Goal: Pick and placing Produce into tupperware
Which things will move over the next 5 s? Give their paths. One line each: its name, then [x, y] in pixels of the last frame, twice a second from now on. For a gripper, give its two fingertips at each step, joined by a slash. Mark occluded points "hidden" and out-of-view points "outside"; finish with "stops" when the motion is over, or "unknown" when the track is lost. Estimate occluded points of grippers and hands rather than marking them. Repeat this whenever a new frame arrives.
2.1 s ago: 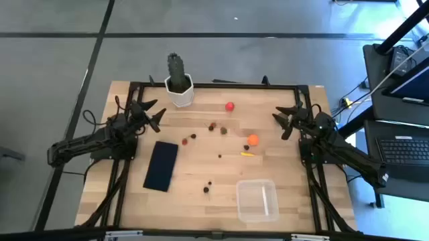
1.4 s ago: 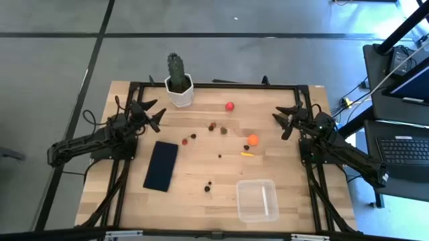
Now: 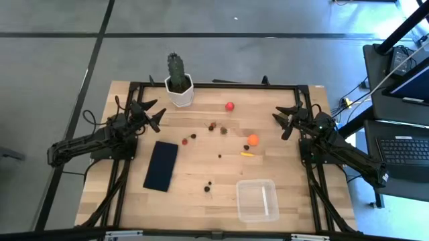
robot's right gripper: [272, 114]/[275, 108] [272, 114]/[275, 108] [272, 114]/[275, 108] [272, 115]/[275, 109] [273, 116]/[274, 110] [273, 117]/[276, 105] [270, 116]/[274, 107] [263, 119]/[270, 107] [256, 141]/[258, 126] [252, 149]/[252, 134] [252, 146]/[253, 132]

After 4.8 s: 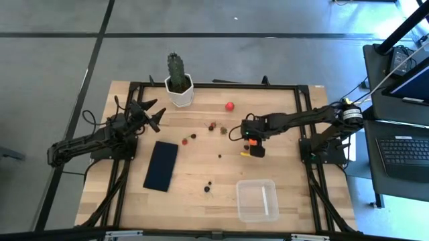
orange fruit: [253, 140] [253, 140] [251, 140] [251, 140] [251, 140] [251, 139] [252, 155] hidden hidden hidden hidden
robot's right gripper: [252, 147]/[253, 133] [252, 146]/[253, 132] [252, 148]/[253, 134] [252, 147]/[253, 136] [252, 146]/[254, 137] [252, 146]/[255, 137] [249, 155]/[251, 146] [255, 189]/[259, 179] [257, 200]/[262, 190] [257, 202]/[263, 191] [258, 203]/[264, 192]

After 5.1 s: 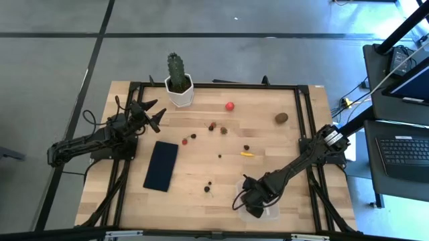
robot's right gripper: [257, 204]/[263, 193] [254, 203]/[259, 191] [257, 170]/[261, 157] [266, 127]/[272, 115] [280, 99]/[290, 91] [283, 95]/[294, 88] [283, 95]/[294, 88] [283, 96]/[294, 89] [282, 96]/[293, 89] [282, 95]/[293, 89] [286, 94]/[291, 91]

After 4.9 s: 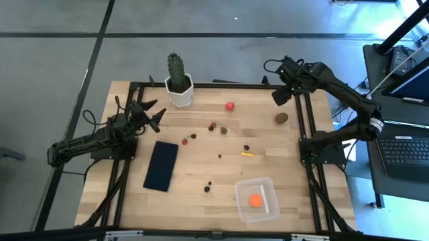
robot's right gripper: [285, 95]/[292, 91] [287, 93]/[289, 92] [282, 97]/[292, 90] [282, 111]/[294, 102] [278, 118]/[289, 107] [277, 119]/[287, 109] [277, 122]/[284, 110] [278, 123]/[283, 109] [277, 121]/[281, 108] [277, 122]/[281, 108] [279, 126]/[282, 112]

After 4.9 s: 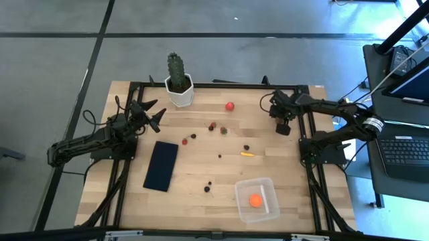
brown kiwi: [282, 118] [282, 118] [271, 111] [260, 103] [249, 95] [243, 140] [247, 178] [248, 189] [248, 190] hidden [248, 190]
robot's right gripper: [280, 126]/[283, 112] [280, 127]/[282, 115] [279, 124]/[281, 116] [272, 117]/[276, 109] [243, 102]/[248, 95] [241, 148]/[246, 139] [244, 187]/[249, 178] [249, 197]/[255, 188] [250, 197]/[257, 187] [245, 195]/[251, 184] [244, 155]/[249, 144]

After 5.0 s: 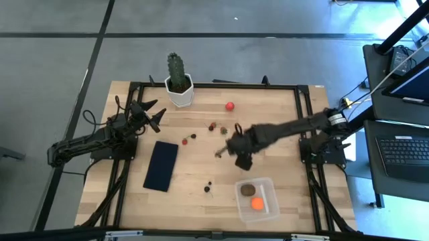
robot's right gripper: [244, 155]/[249, 144] [246, 147]/[252, 138] [245, 152]/[250, 144] [245, 149]/[248, 144] [246, 148]/[248, 145] [242, 154]/[244, 151] [255, 186]/[258, 183] [258, 193]/[261, 190] [259, 193]/[263, 190] [259, 197]/[265, 192] [258, 171]/[262, 165]

